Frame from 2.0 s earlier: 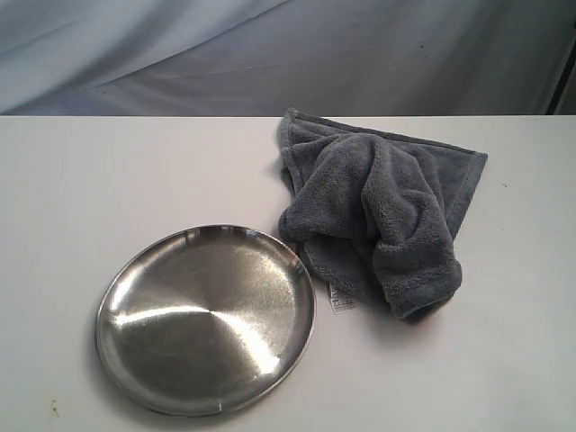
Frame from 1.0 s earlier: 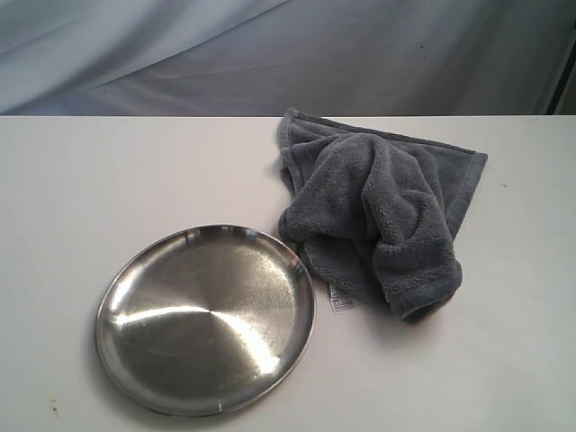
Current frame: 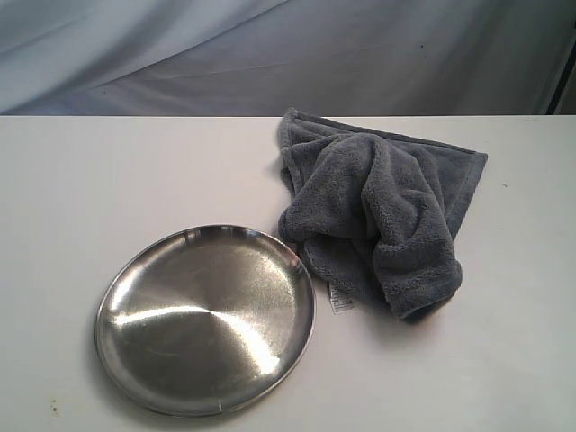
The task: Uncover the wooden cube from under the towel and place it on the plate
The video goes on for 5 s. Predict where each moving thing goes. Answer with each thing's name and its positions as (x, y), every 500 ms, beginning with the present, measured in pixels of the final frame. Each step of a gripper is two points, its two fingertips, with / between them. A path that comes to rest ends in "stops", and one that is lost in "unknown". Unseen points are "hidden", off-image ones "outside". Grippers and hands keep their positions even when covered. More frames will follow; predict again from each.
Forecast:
robot's right gripper: outside outside outside outside (535, 317)/(535, 317) (375, 346)/(375, 346) (364, 329)/(364, 329) (462, 189)/(462, 189) (410, 143)/(410, 143) (375, 118)/(375, 118) (276, 166)/(276, 166)

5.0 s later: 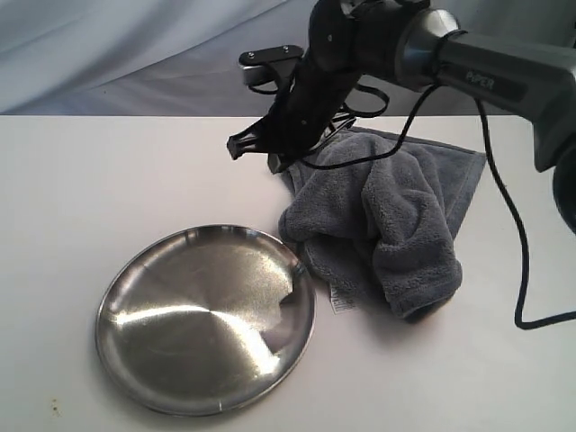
robot's right gripper: (276, 166)/(276, 166) (312, 261)/(312, 261) (489, 228)/(489, 228) (456, 184)/(456, 184) (427, 142)/(427, 142) (359, 120)/(359, 120) (308, 150)/(308, 150) (276, 179)/(276, 179) (291, 211)/(291, 211) (353, 251)/(353, 251) (458, 222)/(458, 222)

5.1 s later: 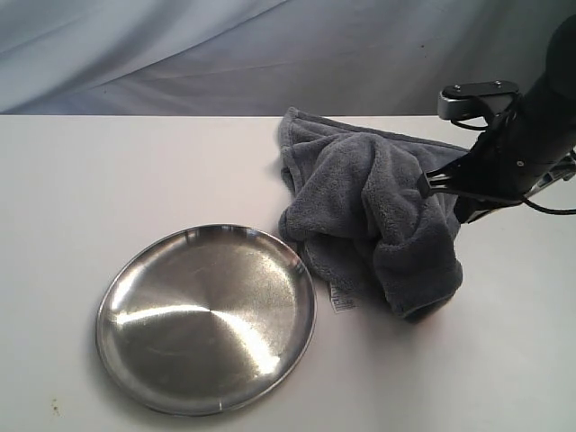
grey towel: (378, 212) (378, 212) (378, 212) (378, 212) (378, 212) (378, 212) (378, 212) (379, 212) (381, 198) (370, 142) (340, 123)
robot's right gripper: (461, 216)/(461, 216) (442, 187)/(442, 187) (399, 164)/(399, 164) (382, 148)/(382, 148) (389, 138)/(389, 138) (364, 158)/(408, 145) (351, 166)/(398, 150) (362, 174)/(388, 165) (374, 162)/(377, 161) (405, 18)/(409, 17) outside

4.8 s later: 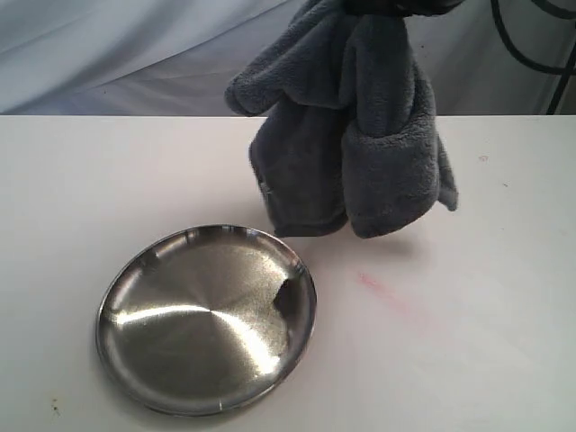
grey towel: (349, 121) (321, 128) (294, 136) (268, 144) (246, 151) (259, 157) (263, 169) stops
robot's right gripper: (356, 2)/(360, 2) outside (273, 38)/(276, 38) (243, 50)/(246, 49) (245, 71)/(249, 70) (257, 92)/(260, 91) (238, 108)/(274, 89) (224, 33)/(267, 10) (344, 106)/(386, 85) (359, 128)/(399, 102) (349, 176)/(402, 142)

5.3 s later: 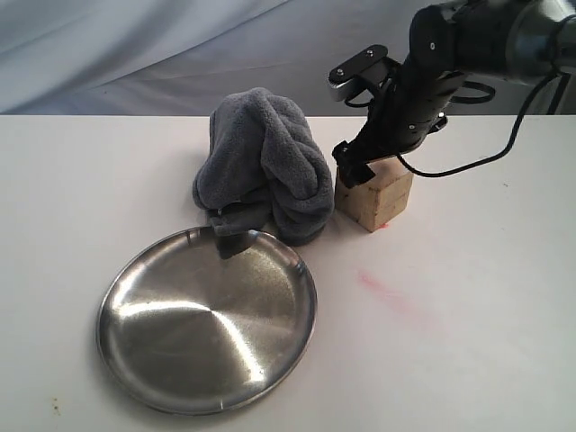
wooden cube: (373, 187) (373, 187) (374, 189) (374, 191) (376, 182) (374, 152) (294, 167) (226, 208) (204, 251) (206, 280) (209, 295)
robot's right gripper: (347, 182)/(401, 145) (352, 191)/(405, 158) (352, 199)/(396, 177) (351, 197)/(398, 179) (354, 192)/(402, 175) (356, 159)/(408, 142) (280, 164)/(333, 137) (198, 206)/(250, 163) (193, 272)/(230, 219) (201, 300)/(220, 242) (206, 320)/(221, 261)

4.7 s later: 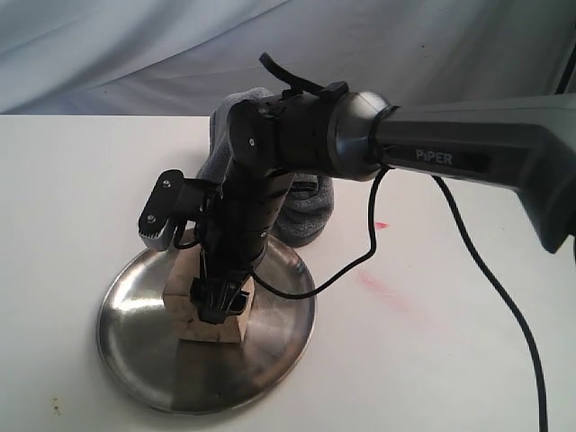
robot's right gripper: (207, 317)/(224, 259) (207, 320)/(221, 261) (205, 325)/(225, 262) (189, 282)/(216, 227) (201, 258)/(206, 250) (218, 200)/(218, 200) (251, 123)/(251, 123) (353, 45)/(353, 45) (516, 56)/(516, 56) (538, 44)/(538, 44) outside

